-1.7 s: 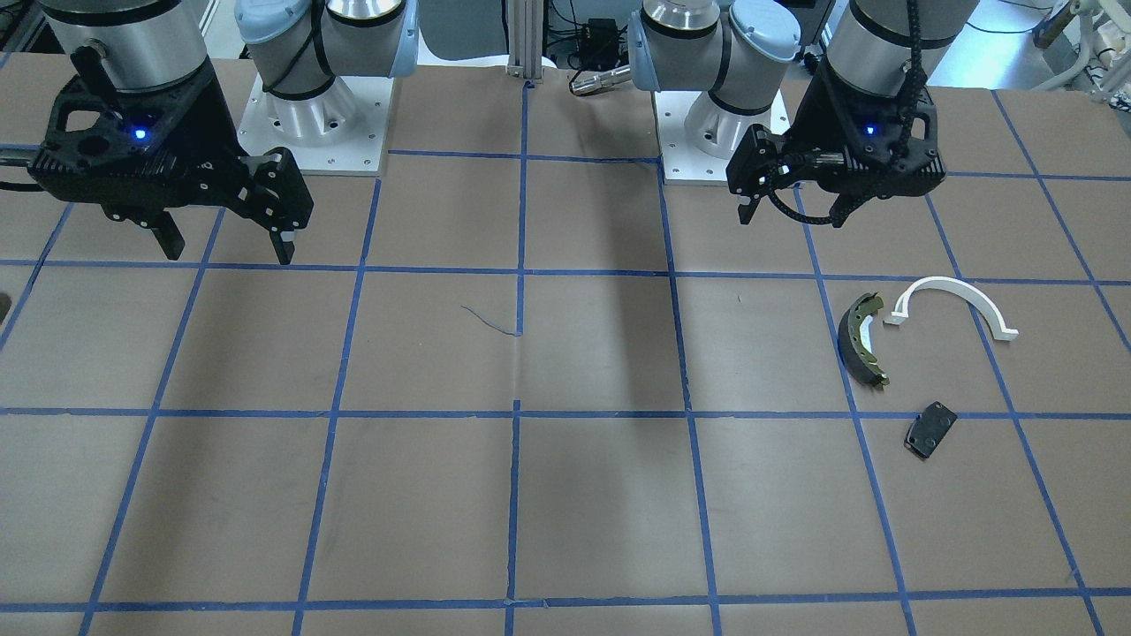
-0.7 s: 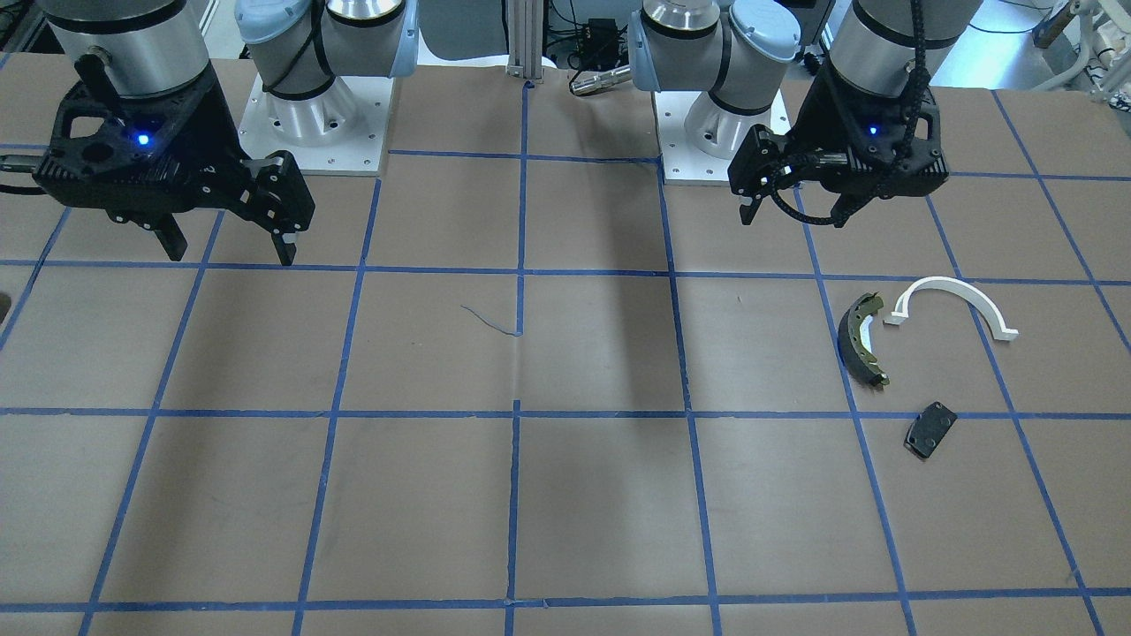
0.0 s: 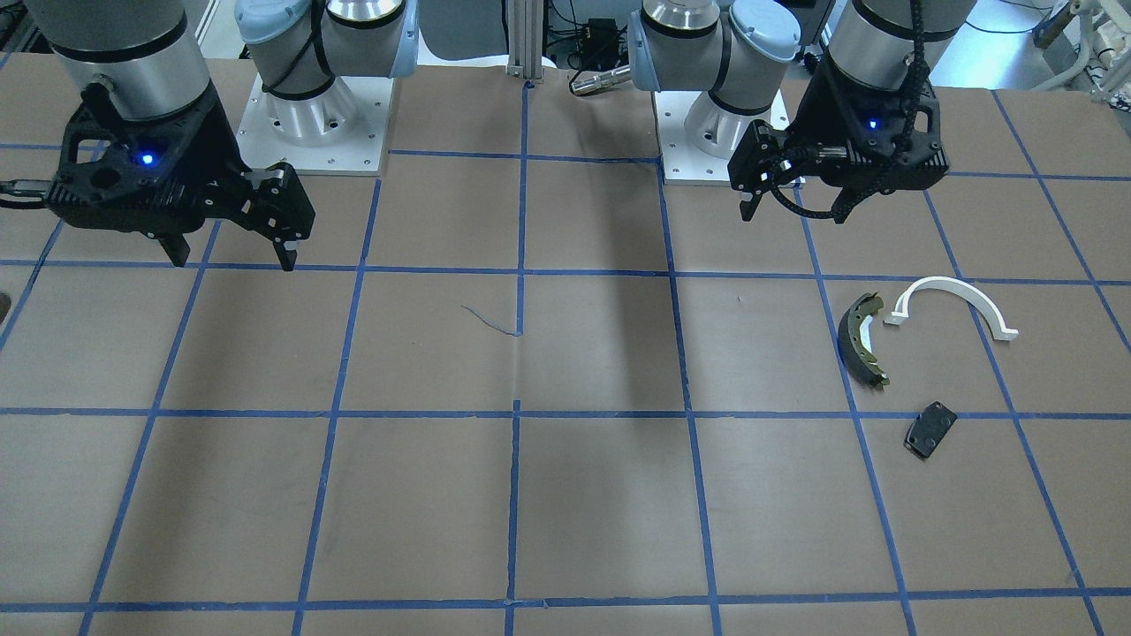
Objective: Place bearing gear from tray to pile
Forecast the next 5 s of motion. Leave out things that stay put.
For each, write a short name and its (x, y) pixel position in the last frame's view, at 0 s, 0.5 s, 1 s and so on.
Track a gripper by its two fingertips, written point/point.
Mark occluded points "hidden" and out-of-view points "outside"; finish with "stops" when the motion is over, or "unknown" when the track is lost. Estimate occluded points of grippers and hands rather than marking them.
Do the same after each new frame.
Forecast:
robot's right gripper: (250, 274)/(150, 269) (43, 285)/outside outside outside outside outside outside outside outside (232, 353)/(211, 354) (447, 375)/(429, 373)

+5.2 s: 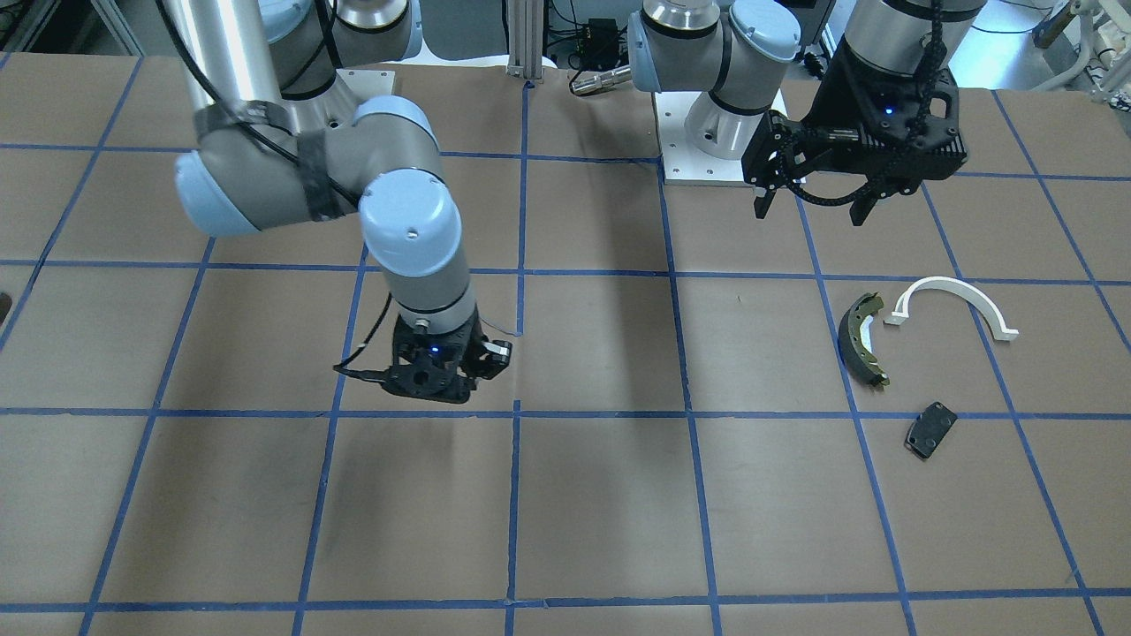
robot's left gripper: (849, 222)/(761, 215) (851, 219)/(763, 213) (847, 218)/(760, 211) (845, 230)/(759, 224) (806, 273)/(726, 271) (689, 332)/(613, 333) (635, 388)/(569, 396) (592, 400)/(531, 408) (572, 399)/(518, 403) (555, 403)/(530, 404) (589, 416)/(573, 415)
robot's right gripper: (486, 382)/(469, 379) (542, 385)/(524, 383) (502, 389)/(439, 384) (274, 362)/(194, 359) (50, 317)/outside outside outside outside outside outside outside

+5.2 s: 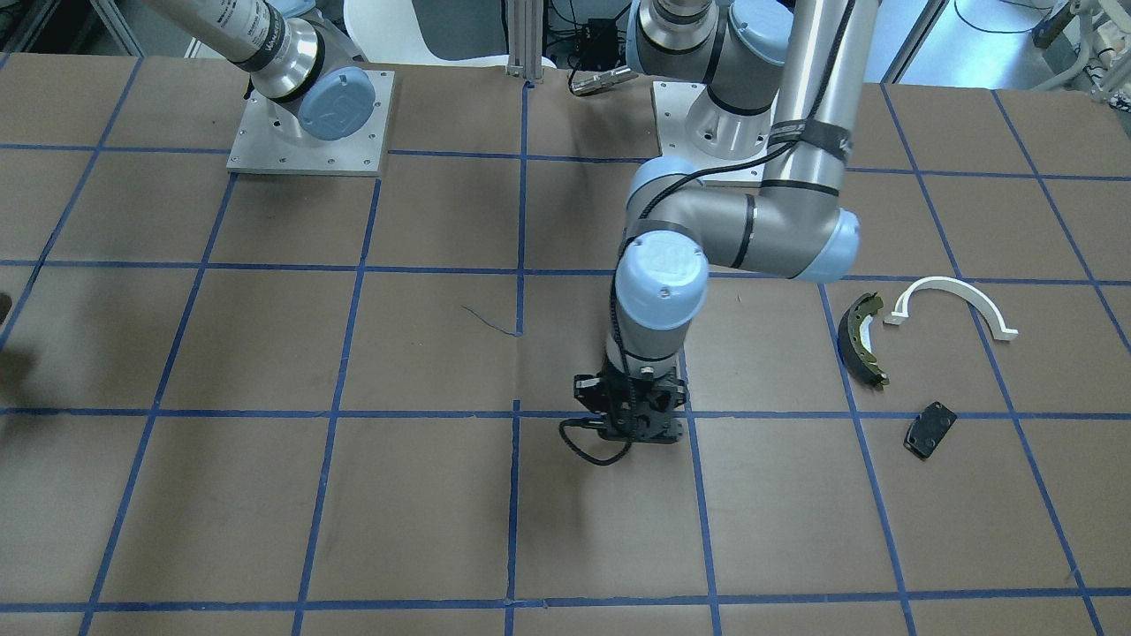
robot's left gripper: (634, 422)/(617, 421) (830, 416)/(813, 412) (886, 409)/(870, 405) (905, 407)/(866, 398) (923, 369)/(852, 354) (866, 341)/(793, 328) (815, 340)/(745, 330) (693, 358)/(626, 354) (605, 387)/(541, 387) (589, 398)/(535, 400) (572, 400)/(549, 401)
robot's right gripper: outside outside (89, 371)/(70, 377) (349, 379)/(331, 380) (516, 385)/(500, 383) (558, 399)/(535, 396) (510, 413)/(439, 405) (364, 336)/(275, 324) (346, 255)/(256, 250) (336, 241)/(245, 237) (333, 234)/(240, 230)

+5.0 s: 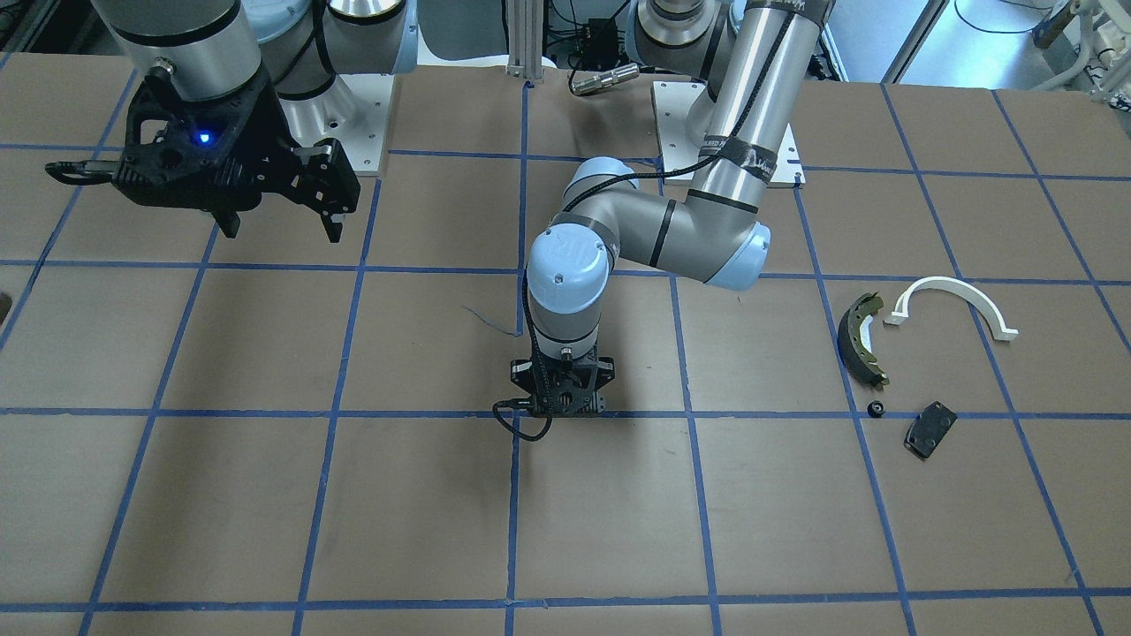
robot's left gripper: (572, 400)/(550, 401) (616, 407)/(600, 407) (818, 406)/(801, 404) (944, 395)/(927, 392) (963, 403)/(947, 402) (957, 408)/(941, 407) (962, 411)/(929, 409) (917, 415)/(846, 409) (802, 347)/(717, 335) (799, 277)/(706, 262) (822, 279)/(723, 264)

